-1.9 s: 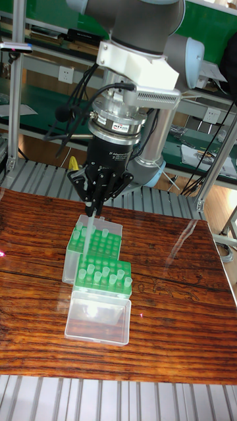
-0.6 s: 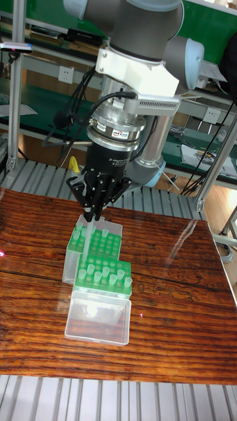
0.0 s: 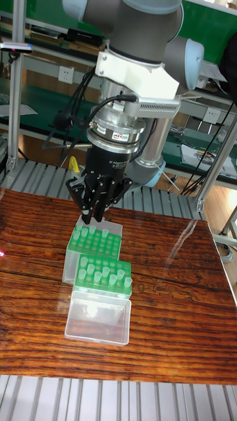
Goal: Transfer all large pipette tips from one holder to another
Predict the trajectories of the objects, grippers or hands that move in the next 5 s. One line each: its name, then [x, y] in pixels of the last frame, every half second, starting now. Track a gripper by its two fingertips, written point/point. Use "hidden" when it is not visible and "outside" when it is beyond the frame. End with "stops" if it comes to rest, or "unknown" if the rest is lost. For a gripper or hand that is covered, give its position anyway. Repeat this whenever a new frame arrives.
black two-finger gripper: [86, 223]/[98, 220] [92, 223]/[103, 220] [97, 222]/[108, 220] [104, 226]/[115, 224] [105, 231]/[115, 229] [105, 234]/[115, 232] [103, 235]/[113, 233] [102, 236]/[112, 234] [102, 236]/[111, 234] stops

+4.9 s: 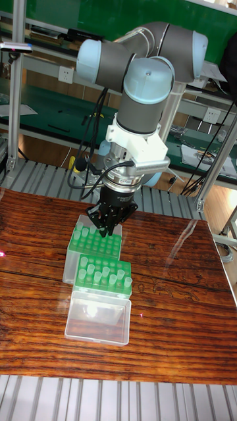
clear pipette tip: [103, 243] [104, 242] [105, 241] [105, 240] [107, 237] [108, 233] [109, 230] [110, 226] [111, 222] [112, 214] [113, 209]
black two-finger gripper: [103, 236]/[110, 235] [104, 235]/[111, 233] [105, 233]/[112, 232] [105, 232]/[112, 231] [107, 228]/[114, 227] [109, 224]/[116, 223] [110, 220]/[117, 219] [112, 214]/[119, 213] [113, 209]/[120, 208] [115, 199]/[122, 198] [116, 193]/[123, 192]

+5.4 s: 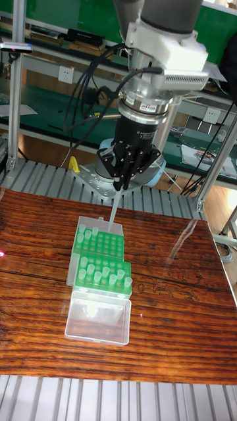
clear pipette tip: [115, 207] [112, 217] [110, 225] [108, 229] [105, 234] [105, 237] [105, 238] [106, 238] stops
black two-finger gripper: [117, 190]/[125, 189] [115, 197]/[123, 196] [112, 203]/[121, 202] [110, 209]/[119, 208] [108, 215]/[116, 213] [108, 219]/[116, 217] [108, 220]/[117, 218] stops

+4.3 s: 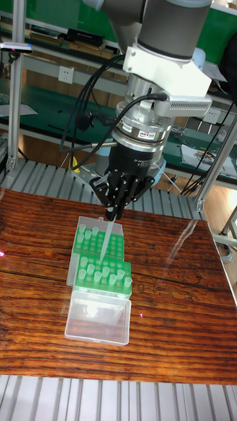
clear pipette tip: [107, 239] [106, 240] [105, 241] [104, 242] [103, 244] [102, 245] [101, 246] [99, 250] [95, 271] [94, 275] [94, 275]
black two-finger gripper: [110, 220]/[118, 219] [109, 221]/[117, 220] [108, 222]/[116, 221] [107, 223]/[115, 222] [106, 225]/[114, 223] [105, 226]/[113, 225] [103, 228]/[111, 226] [102, 230]/[110, 228] [100, 233]/[111, 230] [101, 232]/[112, 229] [103, 231]/[113, 228]

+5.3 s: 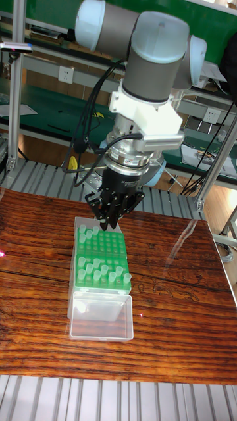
black two-finger gripper: [104, 230]/[113, 228] [88, 237]/[104, 236] [80, 241]/[97, 240] [77, 243]/[93, 243] [76, 243]/[91, 243] [76, 242]/[90, 242] [76, 241]/[90, 242] [77, 241]/[88, 241] [78, 241]/[86, 241] [78, 239]/[87, 239] [79, 237]/[87, 237]

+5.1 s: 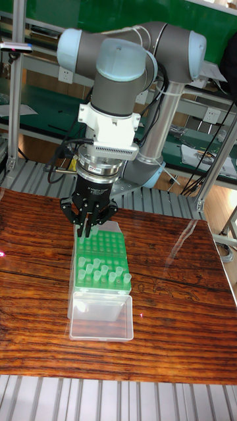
clear pipette tip: [81, 246] [82, 242] [83, 239] [84, 235] [85, 231] [86, 227] [88, 221] [89, 217] [89, 212] [98, 214] [109, 217]
black two-finger gripper: [79, 236]/[87, 237] [81, 232]/[89, 232] [82, 228]/[90, 228] [83, 223]/[91, 223] [85, 218]/[93, 218] [86, 213]/[94, 213] [88, 206]/[96, 207] [89, 201]/[97, 201] [90, 194]/[98, 194] [99, 195]/[108, 195] [111, 195]/[120, 195]

